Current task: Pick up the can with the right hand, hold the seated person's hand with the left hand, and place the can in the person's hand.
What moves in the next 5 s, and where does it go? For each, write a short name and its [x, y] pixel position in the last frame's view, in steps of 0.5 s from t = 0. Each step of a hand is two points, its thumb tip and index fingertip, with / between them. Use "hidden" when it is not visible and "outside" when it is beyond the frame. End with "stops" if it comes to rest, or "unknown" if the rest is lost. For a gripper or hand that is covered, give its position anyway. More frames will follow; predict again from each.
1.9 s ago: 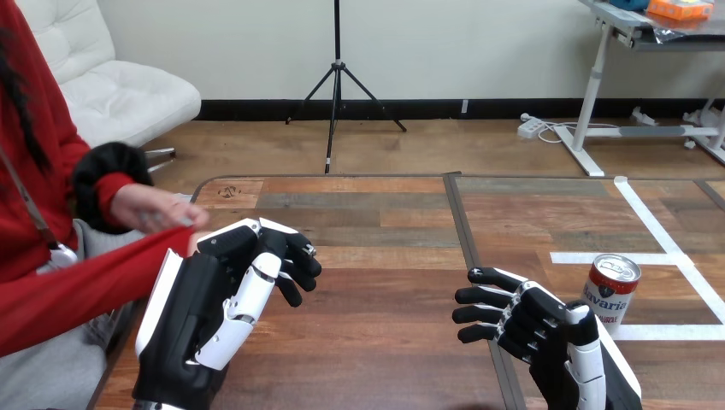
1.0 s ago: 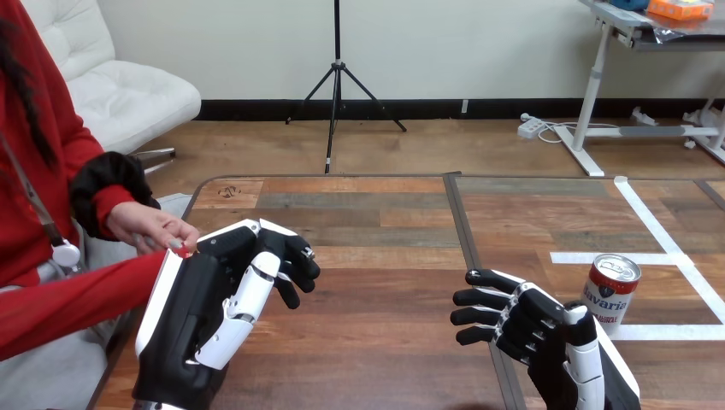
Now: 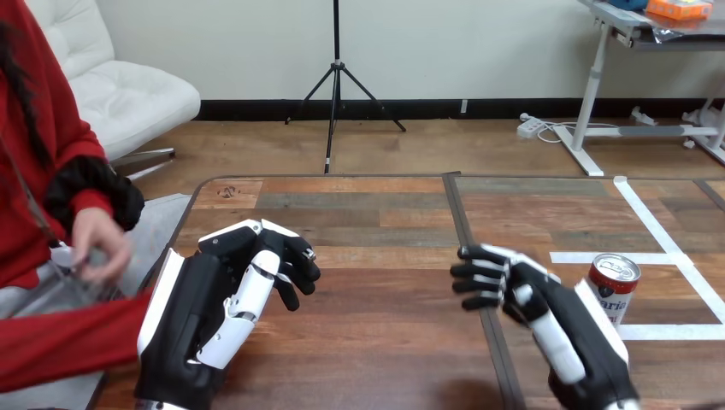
right robot hand: [517, 285]/[460, 251] [508, 256]/[476, 218] [525, 224]/[515, 184] [539, 216]/[556, 166] [547, 218]/[585, 161] [549, 235]/[593, 181] [555, 255]/[601, 204] [561, 275]/[608, 228] [563, 283]/[610, 238] [565, 291]/[612, 247] [570, 302]/[613, 251]
person's right hand: [239, 282]/[255, 294] [316, 287]/[328, 295] [338, 285]/[333, 297] [338, 289]/[332, 299] [338, 291]/[331, 300] [337, 291]/[330, 300] [336, 290]/[330, 299] [335, 290]/[328, 299] [328, 291]/[322, 301] [322, 292]/[315, 304] [289, 290]/[285, 302]
person's left hand: [79, 265]/[94, 281] [94, 297]/[111, 308] outside outside outside outside outside outside outside outside outside

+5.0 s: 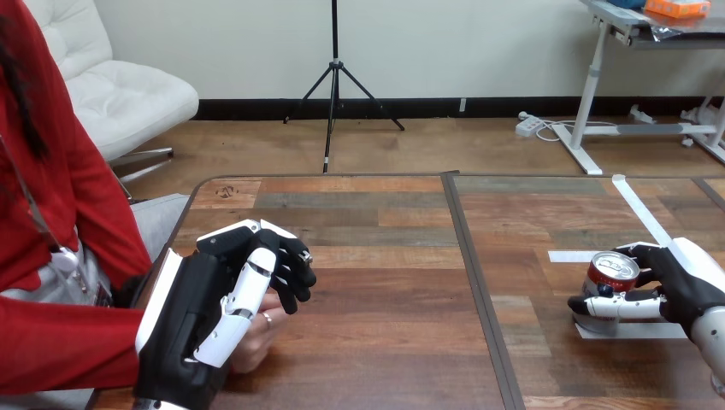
red and white Bavaria can: [606, 293] [606, 292] [608, 292] [610, 291] [610, 291] [609, 292] [606, 290] [594, 280] [583, 269] [571, 256] [566, 237]
left robot hand: [268, 236]/[309, 258] [268, 236]/[309, 258] [264, 233]/[305, 255] [260, 231]/[301, 253] [256, 230]/[297, 251] [252, 229]/[293, 250] [249, 229]/[290, 249] [252, 232]/[289, 250] [256, 235]/[288, 250] [259, 238]/[288, 251] [265, 242]/[289, 251]
right robot hand: [570, 302]/[613, 251] [574, 308]/[617, 253] [576, 311]/[619, 253] [578, 314]/[620, 254] [578, 315]/[620, 255] [577, 316]/[618, 256] [573, 315]/[614, 254] [562, 307]/[601, 243] [551, 298]/[589, 232] [541, 287]/[577, 218] [537, 270]/[569, 197]

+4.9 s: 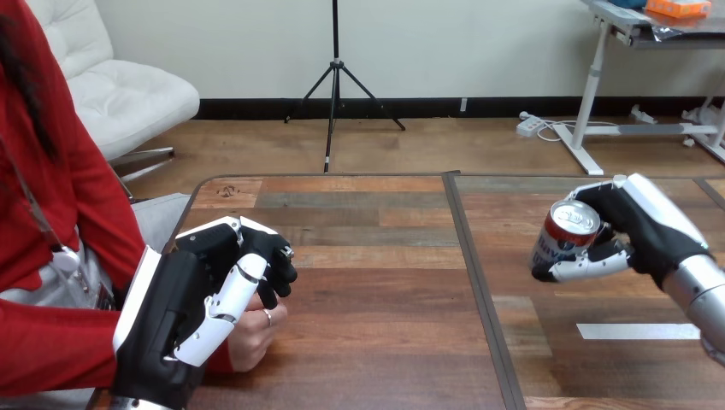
red and white Bavaria can: [564, 239] [575, 229] [580, 229] [582, 234] [583, 237] [585, 244] [586, 246] stops
left robot hand: [263, 239]/[290, 253] [273, 253]/[284, 247] [289, 275]/[269, 209] [301, 294]/[250, 168] [303, 298]/[244, 152] [301, 316]/[257, 174] [287, 326]/[266, 196] [273, 324]/[267, 207] [266, 324]/[265, 216] [263, 334]/[262, 233] [265, 343]/[260, 246]
right robot hand: [535, 272]/[568, 199] [544, 265]/[574, 190] [550, 266]/[578, 190] [551, 269]/[580, 194] [553, 272]/[582, 197] [556, 278]/[584, 205] [556, 280]/[585, 206] stops
person's right hand: [284, 291]/[283, 304] [288, 292]/[282, 303] [290, 293]/[283, 304] [289, 296]/[283, 308] [292, 300]/[285, 312] [302, 300]/[293, 314] [308, 302]/[298, 316] [312, 303]/[300, 318] [314, 306]/[302, 321] [318, 311]/[307, 325] [325, 316]/[312, 328]

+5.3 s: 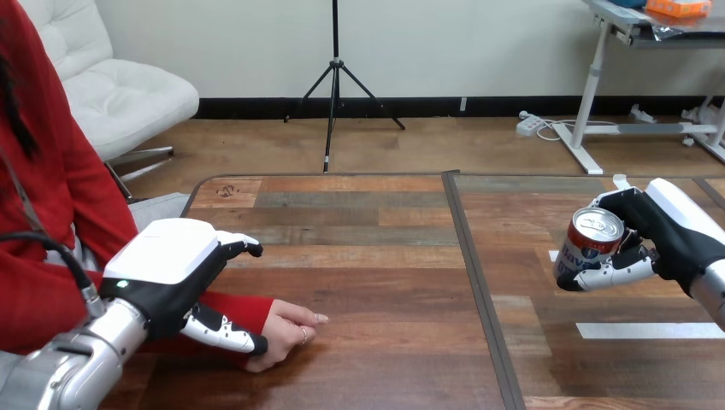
left robot hand: [266, 345]/[259, 251] [264, 340]/[259, 242] [254, 348]/[249, 250] [248, 353]/[247, 258] [239, 355]/[241, 259] [227, 357]/[237, 259] [214, 357]/[233, 258] [201, 354]/[231, 254] [200, 343]/[235, 245] [214, 335]/[243, 236] [222, 332]/[248, 234]
person's right hand: [328, 318]/[315, 331] [327, 311]/[315, 324] [327, 302]/[315, 314] [327, 302]/[316, 314] [329, 301]/[318, 313] [332, 303]/[321, 316] [334, 306]/[323, 318] [335, 308]/[324, 319] stops

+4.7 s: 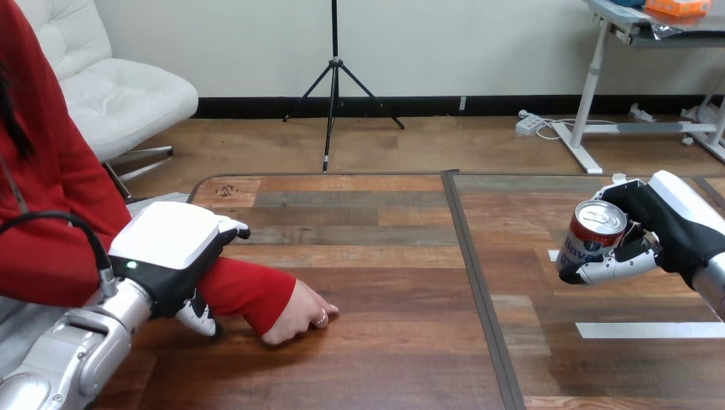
red and white Bavaria can: [591, 241] [591, 241] [591, 240] [591, 238] [591, 236] [590, 233] [589, 230] [588, 227] [588, 225] [589, 221] [590, 219]
left robot hand: [219, 333]/[247, 234] [224, 332]/[248, 234] [227, 336]/[250, 240] [229, 338]/[251, 246] [231, 338]/[252, 252] [233, 337]/[253, 254] [234, 336]/[253, 256] [235, 334]/[251, 255] [235, 332]/[250, 255] [240, 329]/[249, 255] [245, 325]/[249, 256]
right robot hand: [561, 275]/[590, 202] [561, 275]/[590, 202] [561, 274]/[590, 201] [561, 273]/[590, 199] [560, 271]/[590, 196] [559, 268]/[589, 193] [558, 265]/[588, 190] [557, 263]/[587, 188] [556, 261]/[587, 185] [557, 258]/[588, 182] [558, 255]/[589, 180]

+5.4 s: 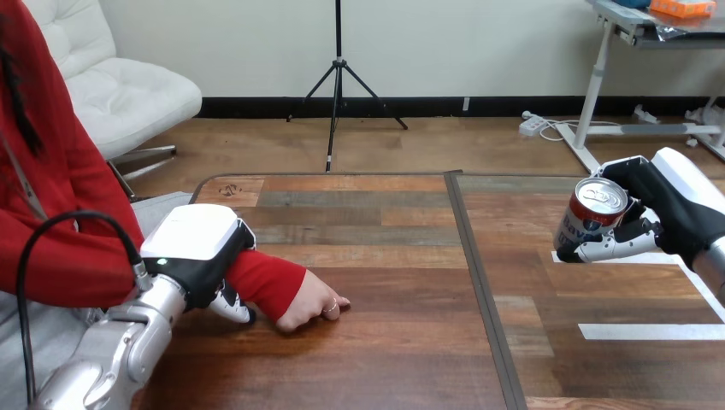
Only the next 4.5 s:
red and white Bavaria can: [590, 219] [590, 218] [585, 217] [573, 219] [557, 225] [543, 232] [534, 238] [519, 243] [496, 244] [473, 246]
left robot hand: [253, 318]/[250, 254] [259, 316]/[252, 251] [265, 314]/[256, 248] [270, 308]/[260, 244] [273, 304]/[262, 239] [278, 300]/[265, 234] [283, 296]/[269, 229] [291, 290]/[275, 224] [301, 283]/[284, 217] [312, 275]/[293, 211]
right robot hand: [558, 254]/[589, 179] [558, 253]/[588, 179] [553, 251]/[584, 177] [542, 253]/[573, 179] [527, 259]/[558, 187] [514, 265]/[544, 194] [506, 272]/[535, 201] [492, 277]/[520, 206] [469, 278]/[496, 208] [446, 280]/[472, 210]
person's right hand: [350, 302]/[340, 313] [350, 299]/[343, 310] [355, 287]/[354, 303] [366, 271]/[378, 290] [370, 262]/[393, 287] [375, 253]/[406, 281] [382, 243]/[416, 271] [390, 232]/[426, 260] [400, 221]/[438, 248] [409, 210]/[450, 236]

